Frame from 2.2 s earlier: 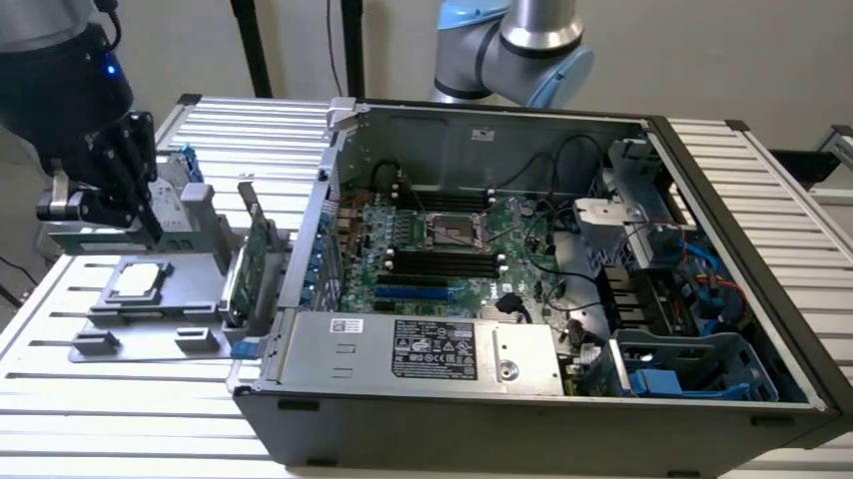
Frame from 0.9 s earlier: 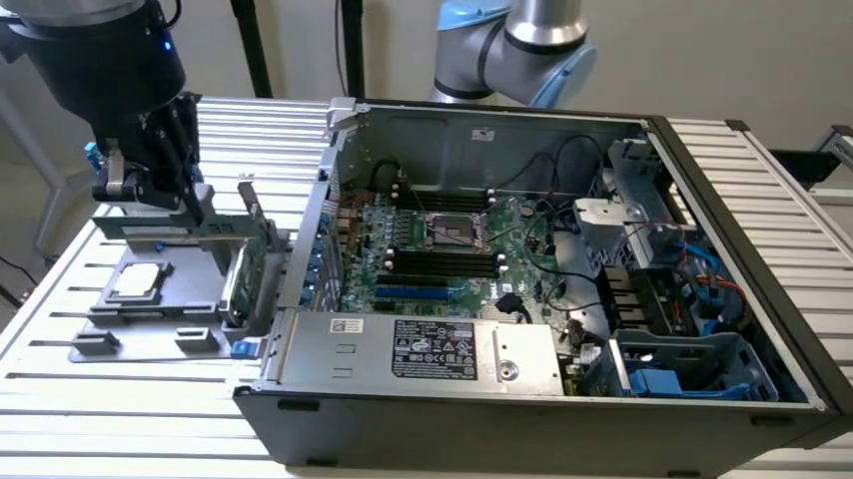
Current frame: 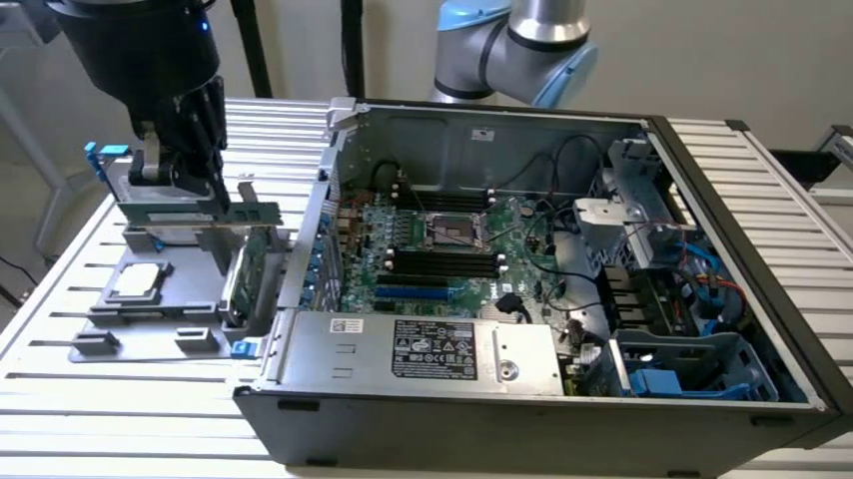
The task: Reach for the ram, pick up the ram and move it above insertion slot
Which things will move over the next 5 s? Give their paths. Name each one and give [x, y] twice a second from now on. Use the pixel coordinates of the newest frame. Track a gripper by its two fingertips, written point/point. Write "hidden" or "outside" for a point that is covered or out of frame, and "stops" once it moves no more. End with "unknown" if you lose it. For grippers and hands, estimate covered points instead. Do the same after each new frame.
green RAM stick: [201, 214] [218, 208] [237, 203] [257, 200] [273, 197] [290, 192] [305, 187] [320, 182] [333, 177] [348, 172] [362, 169]
gripper: [227, 210]/[227, 212] [245, 204]/[244, 206] [264, 199]/[264, 201] [286, 197]/[285, 199] [304, 192]/[304, 195] [320, 188]/[320, 190] [335, 183]/[334, 185] [348, 178]/[348, 180] [362, 173]/[362, 175] [377, 169]/[377, 171] [391, 165]/[392, 167]

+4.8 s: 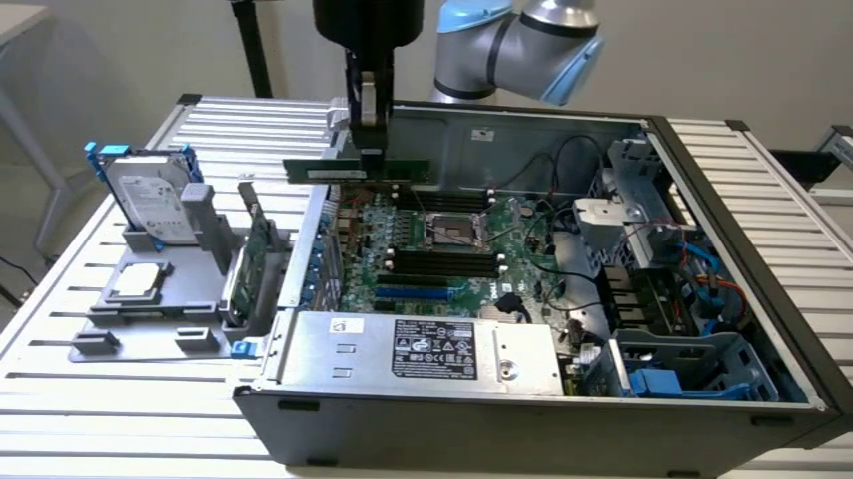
green RAM stick: [356, 170] [371, 167] [385, 163] [397, 158] [408, 153] [418, 148] [428, 147] [438, 145] [446, 143] [449, 140] [450, 138]
gripper: [386, 167]/[386, 168] [400, 164]/[400, 165] [414, 160]/[414, 162] [426, 156]/[426, 158] [435, 149]/[436, 151] [446, 145]/[446, 147] [458, 143]/[458, 145] [467, 142]/[467, 143] [472, 141]/[473, 142] [474, 138]/[475, 139] [475, 134]/[475, 136]

